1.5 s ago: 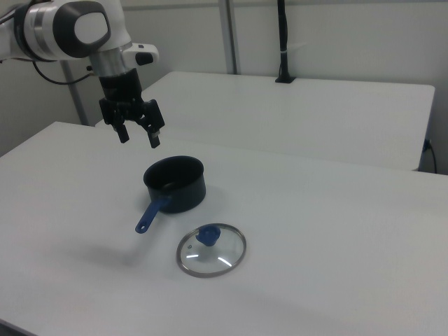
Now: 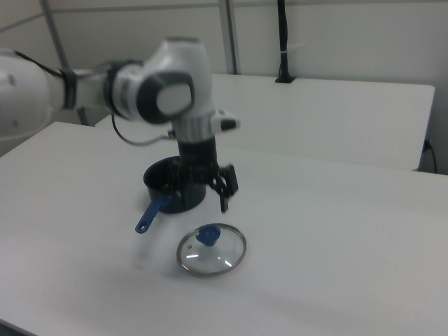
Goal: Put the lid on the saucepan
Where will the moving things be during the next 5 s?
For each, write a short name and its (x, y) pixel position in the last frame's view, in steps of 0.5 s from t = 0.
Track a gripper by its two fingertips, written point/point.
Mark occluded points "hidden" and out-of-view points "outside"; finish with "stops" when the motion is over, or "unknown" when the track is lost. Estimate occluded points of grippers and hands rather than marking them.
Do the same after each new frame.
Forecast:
glass lid with blue knob: (211, 249) (211, 249) (213, 240) (218, 223) (211, 195) (188, 165) (176, 164) (173, 162) (172, 164) (173, 168) (173, 170)
gripper: (224, 209)/(189, 204) (226, 231)/(193, 227) (224, 240)/(193, 236) (221, 239)/(200, 237) (227, 180)/(206, 180) (190, 157)/(172, 157) (181, 158)/(164, 157) (177, 157)/(160, 155) (175, 158)/(157, 156) (175, 160)/(156, 159) (178, 150)/(151, 148)

